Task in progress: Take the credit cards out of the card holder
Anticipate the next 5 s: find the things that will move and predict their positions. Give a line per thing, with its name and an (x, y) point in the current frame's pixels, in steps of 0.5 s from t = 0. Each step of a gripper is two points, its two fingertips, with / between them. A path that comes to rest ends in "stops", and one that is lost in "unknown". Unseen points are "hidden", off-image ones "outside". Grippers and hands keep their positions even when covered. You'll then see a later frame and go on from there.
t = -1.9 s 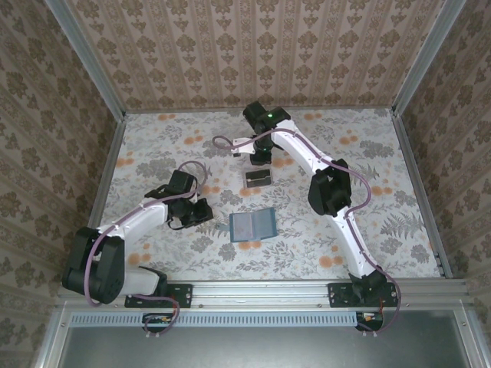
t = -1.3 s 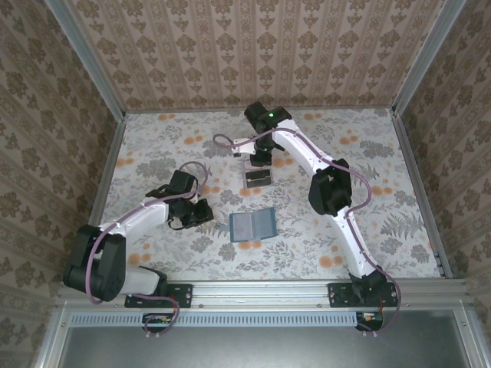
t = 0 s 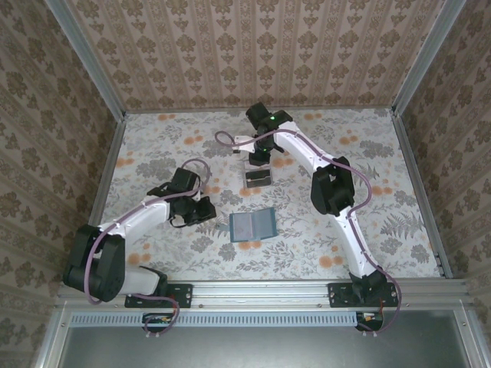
robot's left gripper: (212, 217)/(214, 216) (224, 220)/(226, 220) (224, 226)/(225, 225) (225, 227)/(227, 226) (225, 227)/(226, 227) (225, 227)/(226, 227) (225, 227)/(226, 227) (228, 222)/(230, 222) (236, 221)/(237, 220) (236, 225)/(236, 225) (235, 225)/(235, 225)
robot's right gripper: (253, 163)/(253, 159) (255, 155)/(258, 150) (248, 189)/(253, 189) (234, 217)/(238, 218) (235, 228)/(242, 228) (250, 228)/(261, 226) (259, 224)/(271, 221) (269, 226)/(280, 223) (259, 220)/(265, 219) (249, 223)/(253, 223) (249, 223)/(255, 224)

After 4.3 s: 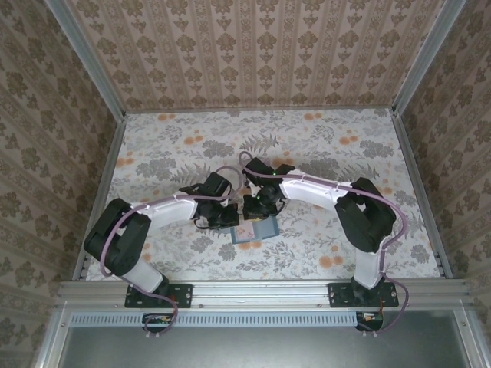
pale pink credit card: (244, 228) (244, 228) (244, 228) (245, 228) (246, 227) (246, 227) (245, 227) (246, 227) (249, 226) (255, 222) (262, 213)
robot's right gripper: (248, 219)/(251, 219) (249, 224)/(253, 224) (250, 223)/(256, 223) (246, 222)/(251, 223) (252, 223)/(257, 223) (252, 222)/(257, 223) (250, 224)/(255, 225) (248, 224)/(251, 225) (253, 222)/(254, 222) (262, 221)/(262, 221) (264, 217)/(264, 217)

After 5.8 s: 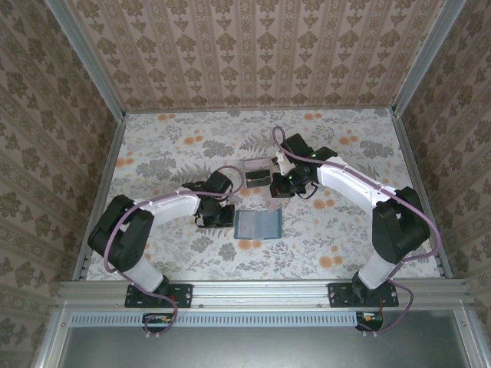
pale pink credit card: (273, 199) (265, 169) (259, 156) (256, 156) (256, 162) stops
robot's left gripper: (229, 225)/(230, 225) (226, 219)/(227, 219) (209, 216)/(210, 216) (199, 212)/(200, 212) (199, 213)/(200, 213) (200, 211)/(201, 210) (219, 207)/(219, 207) (232, 216)/(233, 216) (232, 222)/(232, 222) (230, 222)/(230, 222) (232, 226)/(232, 226)
robot's right gripper: (273, 195)/(273, 195) (273, 176)/(273, 176) (264, 159)/(264, 159) (256, 156)/(256, 155) (257, 164)/(257, 162) (257, 158)/(256, 153) (257, 156)/(259, 151) (266, 171)/(270, 167) (264, 177)/(268, 174) (260, 194)/(264, 193) (251, 213)/(254, 214)

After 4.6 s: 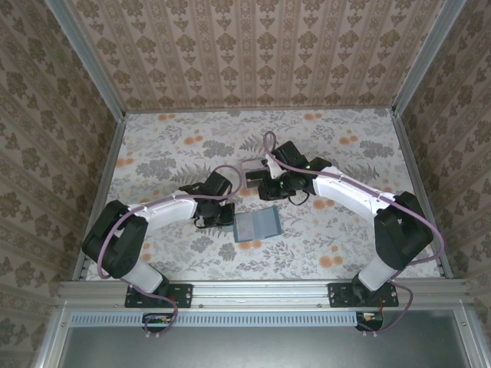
robot's left gripper: (230, 222)/(231, 222) (232, 226)/(232, 226) (232, 226)/(232, 226) (232, 226)/(232, 226) (232, 226)/(232, 226) (232, 226)/(232, 226) (231, 226)/(232, 226) (233, 222)/(233, 222) (244, 221)/(245, 221) (246, 223)/(247, 223) (262, 221)/(262, 221)
robot's right gripper: (260, 195)/(263, 195) (250, 214)/(254, 214) (239, 225)/(244, 226) (239, 227)/(247, 228) (251, 222)/(263, 221) (260, 222)/(269, 220) (273, 225)/(284, 223) (270, 221)/(279, 219) (264, 217)/(267, 216) (275, 219)/(275, 219) (283, 213)/(283, 213)

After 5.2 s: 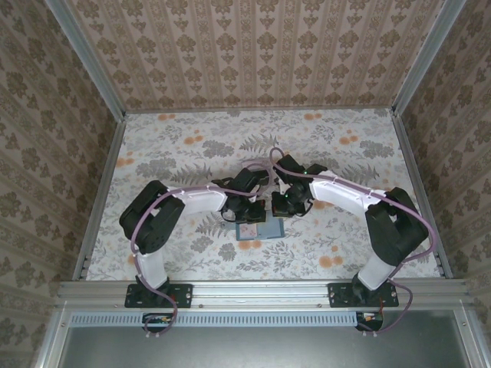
robot's left gripper: (263, 221)/(264, 221) (252, 217)/(253, 217) (243, 224)/(243, 224) (243, 224)/(243, 224) (242, 224)/(243, 224) (240, 225)/(240, 225) (240, 225)/(240, 225) (238, 227)/(238, 226) (237, 226)/(237, 226) (245, 223)/(245, 223) (244, 225)/(244, 225)
robot's right gripper: (276, 216)/(276, 216) (259, 216)/(260, 217) (254, 219)/(255, 219) (250, 219)/(254, 221) (250, 219)/(256, 221) (255, 220)/(260, 221) (251, 219)/(256, 221) (255, 221)/(260, 222) stops

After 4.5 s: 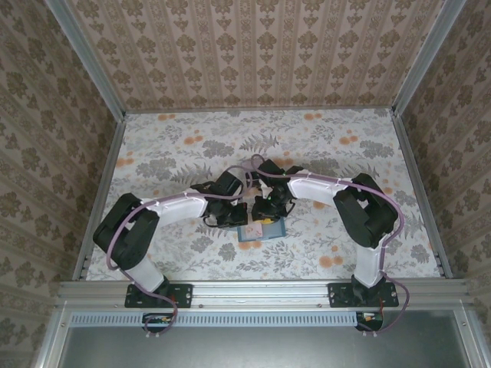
pale pink credit card: (254, 225) (253, 225) (253, 225) (256, 225) (262, 224) (262, 225) (260, 222) (259, 205) (257, 187) (256, 172) (256, 161)
robot's left gripper: (245, 223)/(245, 223) (244, 225)/(244, 225) (244, 225)/(244, 225) (244, 225)/(244, 225) (243, 226)/(243, 226) (241, 229)/(242, 229) (241, 229)/(241, 229) (238, 221)/(238, 221) (232, 216)/(232, 215) (225, 223)/(225, 222) (221, 224)/(221, 224)
robot's right gripper: (256, 221)/(262, 222) (255, 222)/(262, 223) (255, 222)/(259, 223) (260, 220)/(261, 221) (270, 218)/(271, 219) (263, 218)/(265, 218) (262, 222)/(266, 222) (265, 218)/(266, 218) (263, 185)/(263, 184) (265, 171)/(265, 170) (259, 159)/(259, 158)

